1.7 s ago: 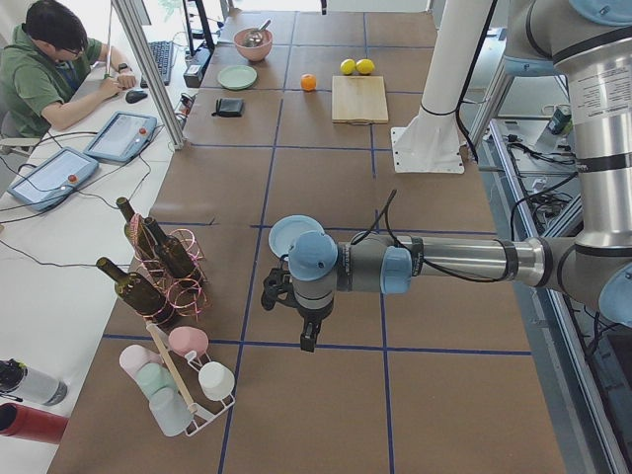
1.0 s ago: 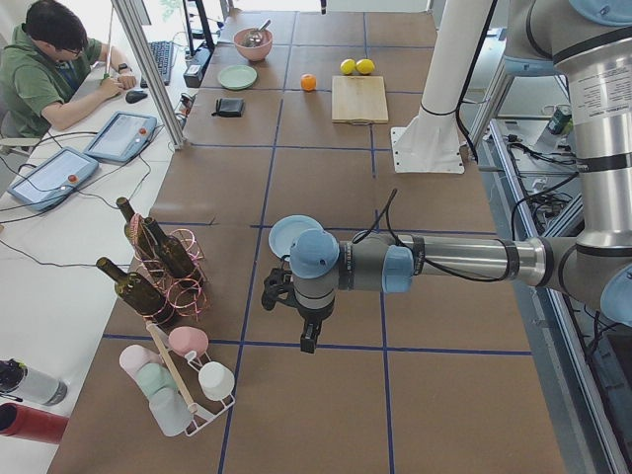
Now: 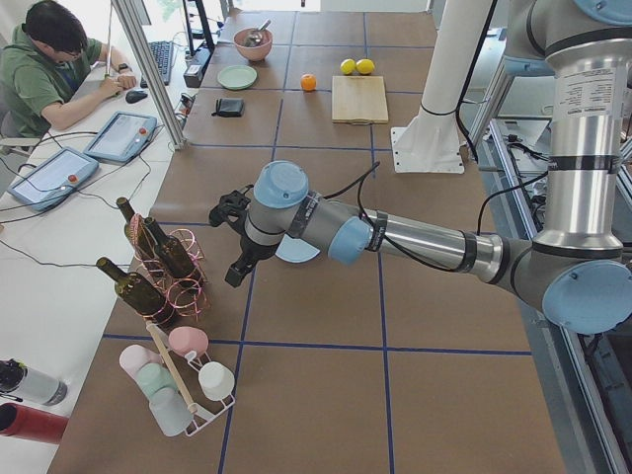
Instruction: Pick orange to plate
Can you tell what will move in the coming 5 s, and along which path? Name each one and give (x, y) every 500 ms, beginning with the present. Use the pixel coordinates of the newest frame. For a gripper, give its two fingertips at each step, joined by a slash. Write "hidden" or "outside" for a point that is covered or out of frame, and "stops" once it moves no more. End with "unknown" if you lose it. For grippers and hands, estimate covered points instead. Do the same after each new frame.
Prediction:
light blue plate: (296, 239) (296, 239) (296, 239) (296, 239) (296, 239) (296, 239) (298, 214) (301, 173) (305, 146) stops
robot's left gripper: (236, 283)/(260, 257) (248, 278)/(270, 254) (267, 274)/(277, 248) (287, 271)/(290, 250) (294, 272)/(296, 253) (297, 263)/(297, 262) (293, 235)/(293, 234) (288, 187)/(288, 187) (306, 161)/(306, 160) (308, 163)/(308, 159) (297, 167)/(301, 149)

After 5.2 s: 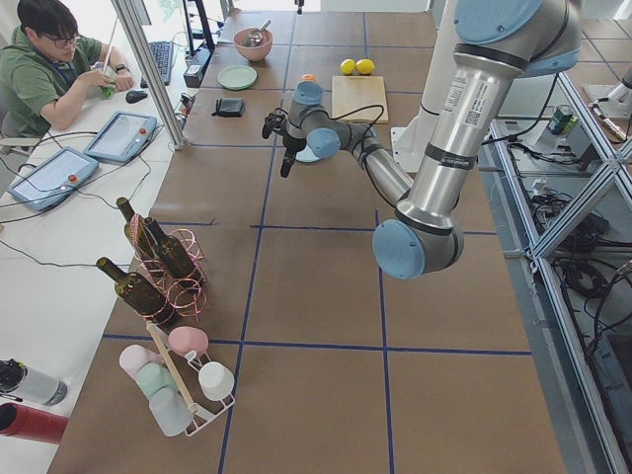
orange: (308, 82) (308, 82) (308, 82) (308, 82) (308, 82) (308, 82) (308, 82) (308, 82) (303, 90) (302, 112) (303, 137)
robot's left gripper: (285, 175)/(292, 156) (254, 220)/(266, 197) (260, 294)/(273, 264) (285, 343)/(297, 308) stops
robot's right gripper: (296, 14)/(293, 6) (291, 26)/(286, 17) (289, 30)/(285, 22) (289, 43)/(284, 35) (293, 71)/(290, 61) (300, 83)/(297, 72) (305, 87)/(301, 76) (306, 90)/(302, 79) (301, 94)/(297, 86) (295, 117)/(294, 108) (299, 145)/(299, 134)

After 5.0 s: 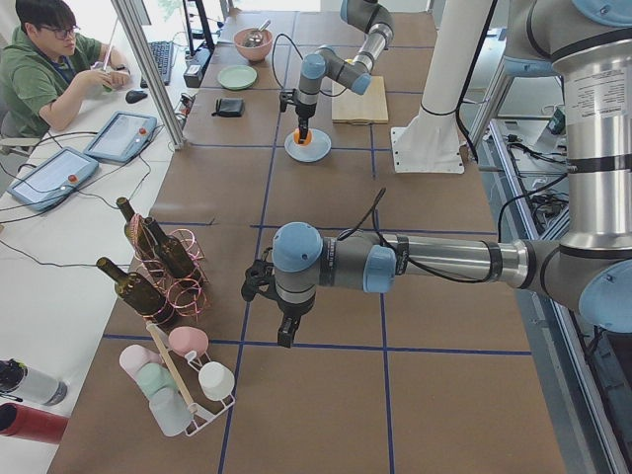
robot's left gripper: (289, 340)/(301, 306) (289, 340)/(301, 306) (289, 341)/(302, 306) (291, 343)/(304, 308) (293, 346)/(305, 311) (293, 345)/(304, 310) (298, 346)/(309, 311) (304, 349)/(315, 314) stops
robot's right gripper: (299, 144)/(298, 133) (304, 150)/(303, 139) (300, 145)/(298, 130) (274, 98)/(272, 86) (268, 42)/(262, 32) (281, 9)/outside (305, 8)/outside (310, 9)/outside stops

